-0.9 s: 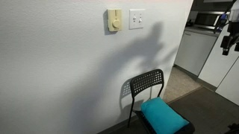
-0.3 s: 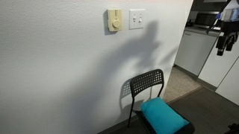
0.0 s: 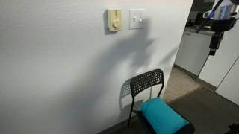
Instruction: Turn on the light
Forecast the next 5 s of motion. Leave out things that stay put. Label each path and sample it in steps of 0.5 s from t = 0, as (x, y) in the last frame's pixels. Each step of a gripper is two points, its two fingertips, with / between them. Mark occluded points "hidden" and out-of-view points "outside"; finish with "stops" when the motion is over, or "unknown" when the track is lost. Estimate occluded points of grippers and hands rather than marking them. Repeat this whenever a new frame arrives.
gripper: (216, 49)/(213, 55) (200, 44)/(201, 52) (197, 43)/(199, 52) (186, 41)/(191, 50) (174, 35)/(181, 45) (161, 33)/(168, 44) (154, 32)/(162, 45) (156, 35)/(163, 46) (149, 32)/(156, 42) (145, 30)/(151, 40) (140, 28)/(145, 39)

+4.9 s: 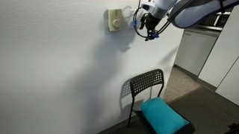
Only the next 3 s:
gripper: (141, 30)/(146, 40) (140, 24)/(145, 36) (140, 24)/(144, 36) (140, 24)/(144, 36) (140, 21)/(144, 33) (140, 20)/(144, 33) (145, 18)/(151, 29)

